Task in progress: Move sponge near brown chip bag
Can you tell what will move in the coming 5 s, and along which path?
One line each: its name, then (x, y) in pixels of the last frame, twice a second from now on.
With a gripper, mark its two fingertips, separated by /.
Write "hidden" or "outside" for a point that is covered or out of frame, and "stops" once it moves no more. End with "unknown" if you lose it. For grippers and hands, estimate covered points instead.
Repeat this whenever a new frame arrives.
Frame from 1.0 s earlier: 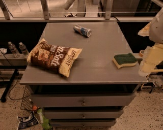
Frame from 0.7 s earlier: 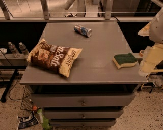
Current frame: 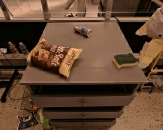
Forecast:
green and yellow sponge: (125, 60) (125, 60) (125, 60) (124, 61) (123, 61) (115, 55) (112, 53) (104, 53) (90, 52) (83, 55) (80, 56)
brown chip bag: (54, 57) (54, 57) (54, 57) (54, 57) (54, 57) (54, 57) (54, 57) (54, 57) (54, 57) (52, 58) (49, 58)
robot gripper: (141, 67)/(136, 33) (136, 70)/(131, 41) (131, 71)/(127, 48) (127, 71)/(124, 53) (124, 68)/(123, 56) (116, 61)/(114, 49) (113, 59)/(112, 47) (106, 59)/(103, 46) (94, 57)/(89, 45) (88, 60)/(82, 48) (85, 62)/(79, 49)

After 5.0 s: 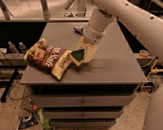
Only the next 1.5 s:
green and yellow sponge: (80, 56) (79, 56) (78, 55) (80, 60)
brown chip bag: (49, 58) (48, 58) (47, 57) (46, 56)
robot gripper: (85, 62)/(79, 49) (84, 62)/(78, 49) (83, 62)/(76, 48) (88, 65)/(74, 43)

